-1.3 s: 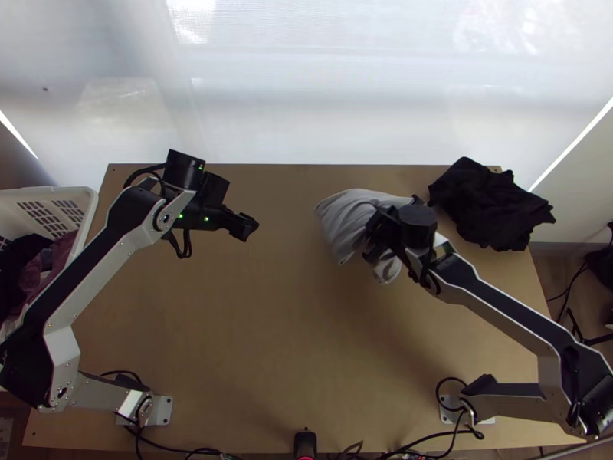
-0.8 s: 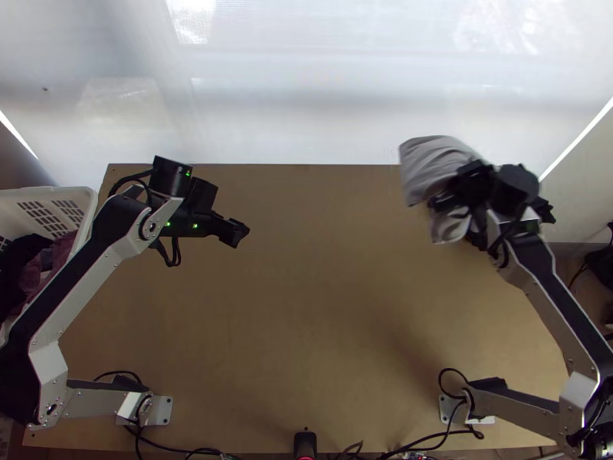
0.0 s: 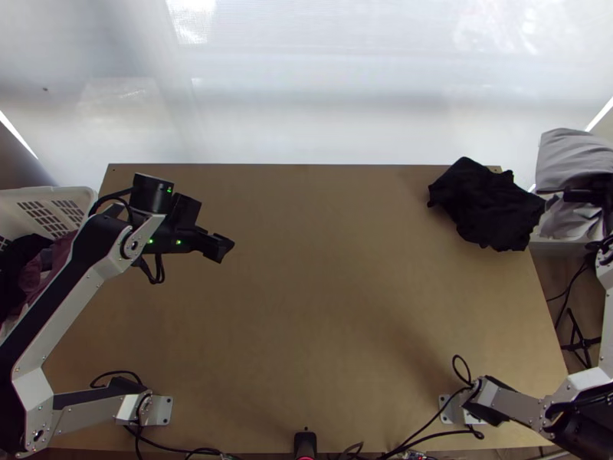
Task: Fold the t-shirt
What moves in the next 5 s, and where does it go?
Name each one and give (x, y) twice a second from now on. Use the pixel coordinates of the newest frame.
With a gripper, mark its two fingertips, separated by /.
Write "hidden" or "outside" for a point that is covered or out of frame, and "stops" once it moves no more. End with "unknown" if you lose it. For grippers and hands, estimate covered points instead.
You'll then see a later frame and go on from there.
gray t-shirt: (577, 184) (553, 195) (516, 191) (503, 189) (496, 195) (497, 198) stops
robot's left gripper: (206, 236)/(235, 248) (189, 236)/(218, 246) (171, 232)/(201, 241) (167, 233)/(198, 242) (174, 235)/(204, 243) (178, 237)/(208, 246) (180, 239)/(210, 248) (167, 210)/(201, 220) (131, 196)/(172, 206) (94, 257)/(140, 260) (107, 290)/(147, 291)
robot's right gripper: (606, 162)/outside (565, 176)/(571, 177) (516, 160)/(521, 160) (488, 173)/(492, 173) (487, 164)/(525, 165) (481, 139)/(516, 141) (457, 196)/(488, 197) (482, 143)/(521, 143) (452, 150)/(497, 141) (455, 242)/(501, 236) (466, 273)/(509, 277)

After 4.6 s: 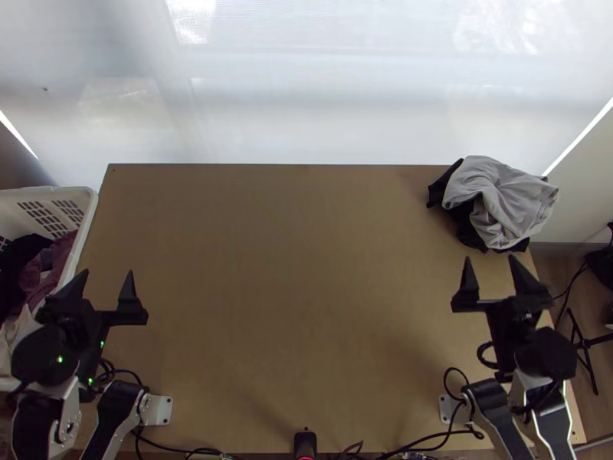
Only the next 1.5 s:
robot's left gripper: (92, 269)/(137, 271) (111, 293)/(151, 292) (110, 299)/(148, 295) (108, 300)/(145, 295)
robot's right gripper: (462, 256)/(508, 253) (465, 274)/(507, 279) (462, 278)/(501, 285) (461, 279)/(501, 285)

